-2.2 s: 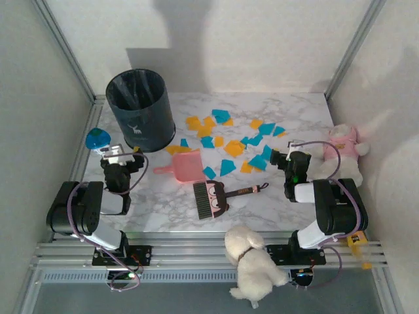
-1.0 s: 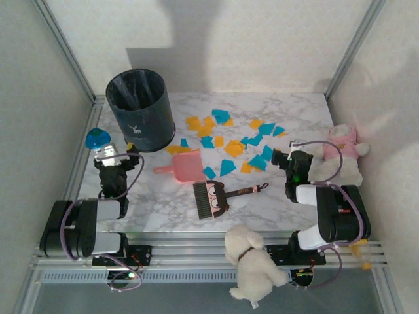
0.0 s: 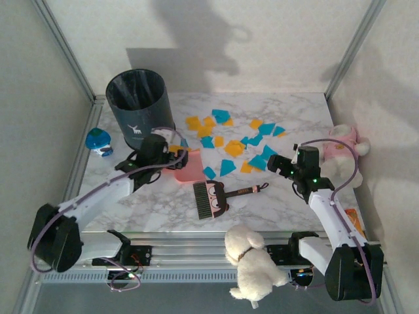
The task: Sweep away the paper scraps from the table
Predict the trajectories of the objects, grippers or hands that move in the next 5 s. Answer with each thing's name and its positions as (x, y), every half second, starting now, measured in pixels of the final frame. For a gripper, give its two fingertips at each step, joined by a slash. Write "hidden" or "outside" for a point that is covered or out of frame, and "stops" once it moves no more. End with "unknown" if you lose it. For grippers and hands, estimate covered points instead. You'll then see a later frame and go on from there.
brown cartoon hand brush: (221, 198) (221, 198) (221, 198) (221, 198) (221, 198) (222, 197) (226, 194) (230, 187) (234, 179) (236, 179) (239, 179)
robot's left gripper: (163, 150)/(183, 153) (209, 169)/(218, 180) (225, 183)/(229, 195) (230, 190)/(232, 199) (232, 194)/(233, 201) (233, 194)/(233, 198) (237, 190)/(238, 193) (241, 174)/(242, 177) (243, 168)/(244, 171) stops
robot's right gripper: (273, 161)/(294, 168) (274, 162)/(295, 169) (274, 165)/(295, 173) (275, 166)/(296, 174) (276, 167)/(297, 175) (277, 167)/(299, 175) (273, 169)/(293, 178) (262, 164)/(274, 171) (255, 159)/(262, 165) (247, 158)/(253, 162) (248, 157)/(250, 159)

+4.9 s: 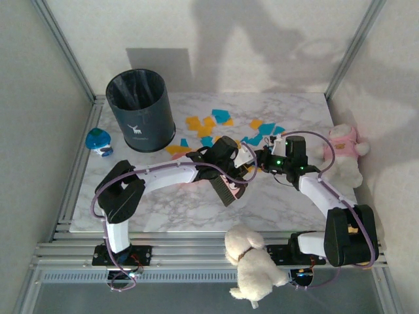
brown cartoon hand brush: (238, 180) (244, 177) (255, 169) (258, 170) (260, 170) (260, 170) (261, 172) (262, 172) (263, 173) stops
pink dustpan: (185, 167) (185, 167) (185, 167) (185, 167) (185, 167) (185, 167) (185, 166) (190, 162) (200, 165) (212, 170) (216, 172)
small blue paper scrap: hidden (209, 173) (209, 173) (209, 173) (209, 173) (209, 173) (211, 171) (213, 163) hidden hidden (214, 161)
robot's left gripper: (245, 166)/(246, 169) (236, 151)/(243, 162) (193, 151)/(200, 161) (167, 157)/(174, 168) (160, 165)/(167, 176) (160, 167)/(166, 178) (165, 176)/(167, 181) (168, 174)/(170, 178) (186, 172)/(188, 177) (195, 177)/(197, 182) (194, 179)/(197, 187)
robot's right gripper: (247, 158)/(250, 160) (255, 155)/(259, 158) (266, 150)/(270, 152) (269, 152)/(273, 154) (271, 151)/(275, 153) (271, 152)/(276, 154) (271, 154)/(276, 156) (272, 155)/(277, 156) (274, 154)/(279, 156) (276, 154)/(281, 156) (276, 156)/(281, 158)

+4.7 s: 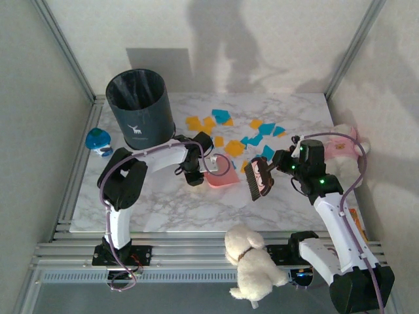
brown cartoon hand brush: (265, 173) (266, 174) (266, 174) (266, 174) (266, 174) (264, 173) (254, 159) (236, 153) (241, 156) (250, 158) (258, 155)
pink dustpan: (217, 171) (216, 173) (216, 173) (216, 173) (214, 174) (212, 169) (204, 162) (195, 159) (196, 165) (200, 173) (206, 177)
small blue paper scrap: hidden (214, 161) (214, 161) (214, 161) (214, 161) hidden hidden hidden hidden (233, 163) (234, 164)
blue paper scrap: (227, 167) (227, 167) (227, 167) (227, 167) (227, 167) (227, 167) (227, 167) hidden hidden hidden (244, 169)
robot's left gripper: (195, 177)/(197, 182) (194, 179)/(197, 189) (198, 177)/(201, 186) (197, 179)/(200, 187) (196, 181)/(198, 185) (193, 176)/(195, 180) (183, 172)/(186, 176) (174, 168)/(177, 172) (173, 174)/(176, 179) (179, 182)/(181, 186) (188, 180)/(190, 185)
robot's right gripper: (276, 155)/(281, 157) (276, 157)/(281, 159) (276, 157)/(281, 159) (276, 157)/(281, 159) (276, 157)/(281, 159) (276, 156)/(280, 158) (266, 141)/(271, 143) (244, 134)/(248, 136) (244, 139)/(248, 141) (257, 141)/(262, 143) (266, 136)/(272, 137)

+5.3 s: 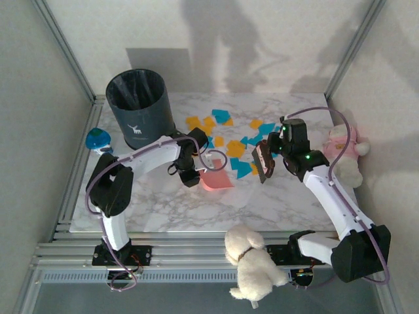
brown cartoon hand brush: (266, 156) (270, 156) (265, 157) (259, 158) (251, 159) (252, 158) (260, 156) (265, 158) (258, 158) (252, 160) (247, 163)
small blue paper scrap: (234, 164) (234, 164) (234, 164) (234, 164) (231, 167) (229, 171) (228, 172) (228, 172) (227, 173) (222, 176) (218, 178)
blue paper scrap: (244, 169) (244, 169) (242, 170) (240, 171) (235, 173) (232, 174) (231, 175) (231, 175) (230, 176) (225, 178) (222, 180)
blue paper scrap: hidden (259, 163) (256, 163) (252, 164) hidden hidden (244, 166) (243, 166) (240, 166) (232, 168) (226, 170)
orange paper scrap: (255, 169) (255, 169) (253, 169) (251, 169) (245, 172) hidden (242, 174) (241, 174) (239, 174) (230, 175) (225, 175)
orange paper scrap: hidden (260, 169) hidden hidden hidden hidden hidden hidden hidden hidden (233, 177)
robot's right gripper: (272, 137)/(278, 138) (271, 138)/(277, 138) (267, 141)/(273, 141) (259, 141)/(265, 141) (250, 144)/(255, 144) (252, 143)/(257, 142) (265, 138)/(270, 139) (266, 141)/(272, 141) (258, 143)/(264, 143) (251, 145)/(256, 144) (245, 147)/(250, 146)

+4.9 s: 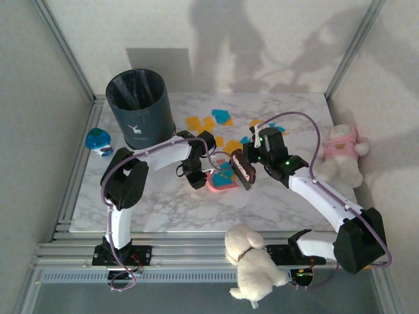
brown cartoon hand brush: (247, 163) (246, 164) (250, 165) (264, 161) stops
pink dustpan: (218, 175) (219, 175) (219, 173) (219, 170) (223, 150) (221, 122) (212, 95) (194, 78) (172, 64) (157, 58) (152, 63)
small blue paper scrap: (218, 178) (217, 178) (218, 177) (219, 174) (224, 154) (219, 126) (208, 100) (190, 84) (170, 71) (158, 63) hidden
blue paper scrap: (222, 181) (221, 180) (221, 179) (223, 176) (228, 154) (222, 126) (210, 99) (192, 83) (172, 70) (159, 61) hidden
blue paper scrap: (227, 169) (225, 170) (226, 170) (226, 167) (229, 144) (221, 115) (209, 92) (191, 77) (170, 65) (155, 61) (151, 67)
orange paper scrap: (225, 175) (224, 176) (225, 175) (225, 172) (228, 150) (224, 126) hidden hidden hidden hidden hidden
orange paper scrap: (233, 177) (233, 178) (233, 178) (234, 173) (239, 148) (229, 114) (213, 84) (192, 68) (169, 56) (152, 54) (148, 60)
robot's left gripper: (196, 183)/(199, 187) (197, 182)/(199, 186) (199, 181)/(201, 186) (199, 179)/(202, 183) (204, 165)/(207, 168) (207, 143)/(211, 146) (205, 118)/(209, 119) (191, 105)/(195, 104) (172, 89)/(175, 87) (167, 84)/(168, 80) (166, 85)/(165, 81)
robot's right gripper: (246, 147)/(251, 146) (244, 148)/(249, 147) (250, 148)/(256, 148) (266, 144)/(272, 145) stops

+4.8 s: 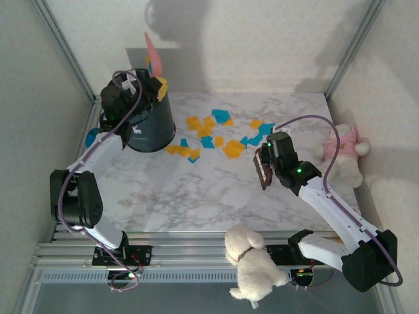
brown cartoon hand brush: (266, 162) (266, 162) (266, 162) (266, 162) (259, 160) (243, 157) (214, 151) (197, 146) (194, 147) (201, 149) (215, 151)
pink dustpan: (153, 61) (150, 64) (148, 60) (147, 56) (161, 65) (169, 76) (163, 83) (162, 86) (162, 88) (164, 91) (166, 93)
orange paper scrap: (172, 150) (172, 150) (172, 150) (172, 150) (172, 150) (172, 150) (172, 150) (172, 150) (172, 150) (181, 151) (198, 154)
robot's left gripper: (166, 86)/(166, 82) (165, 86)/(163, 81) (162, 84)/(159, 80) (162, 83)/(161, 79) (173, 89)/(177, 87) (164, 104)/(170, 104) (159, 113)/(165, 114) (158, 115)/(164, 116) (159, 116)/(164, 117) (160, 119)/(166, 120) (161, 121)/(167, 122)
robot's right gripper: (267, 146)/(273, 147) (267, 146)/(273, 147) (267, 146)/(273, 147) (267, 146)/(273, 147) (264, 146)/(270, 147) (248, 141)/(253, 142) (221, 131)/(225, 133) (204, 126)/(208, 128) (202, 129)/(205, 131) (213, 130)/(217, 132) (229, 133)/(234, 135)

